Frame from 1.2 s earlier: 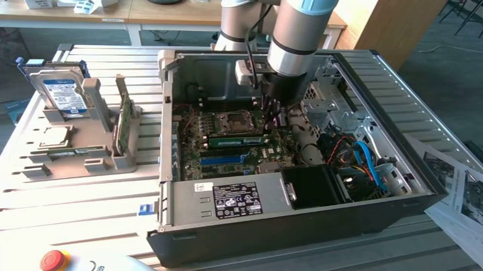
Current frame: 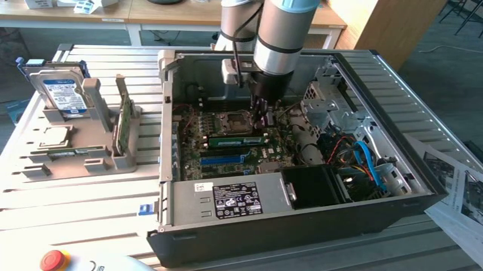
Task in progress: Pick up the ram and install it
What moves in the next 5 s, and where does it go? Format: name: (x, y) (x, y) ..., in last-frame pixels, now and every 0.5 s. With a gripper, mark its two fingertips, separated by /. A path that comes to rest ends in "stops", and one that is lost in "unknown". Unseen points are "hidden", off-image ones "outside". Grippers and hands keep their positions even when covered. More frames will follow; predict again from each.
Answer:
gripper: (254, 132)/(254, 133) (248, 132)/(248, 133) (242, 133)/(242, 133) (236, 133)/(236, 133) (231, 133)/(231, 133) (231, 133)/(231, 133) (231, 134)/(231, 134) stops

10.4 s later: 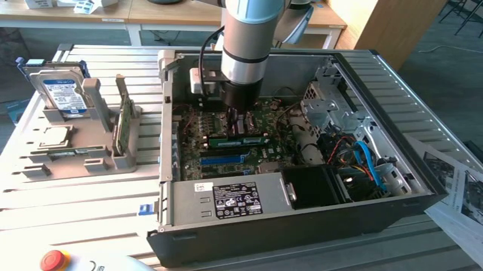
gripper: (230, 140)/(230, 140) (230, 140)/(230, 140) (230, 140)/(230, 140) (230, 140)/(230, 140) (230, 140)/(230, 140) (230, 140)/(230, 140) (230, 139)/(230, 139) (231, 137)/(231, 138) (231, 135)/(231, 135) (231, 133)/(231, 133) (231, 130)/(231, 130)

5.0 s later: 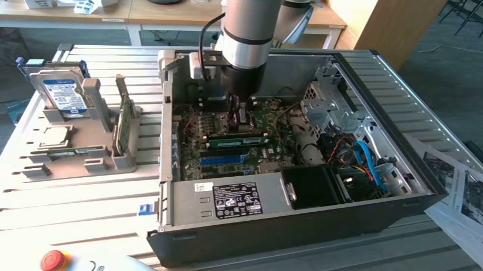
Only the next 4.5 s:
gripper: (231, 130)/(231, 130) (232, 127)/(232, 127) (232, 123)/(232, 124) (233, 120)/(233, 120) (233, 117)/(233, 117) (234, 114)/(234, 114) (234, 111)/(234, 111) (234, 108)/(234, 108) (235, 105)/(235, 106) (235, 103)/(235, 103)

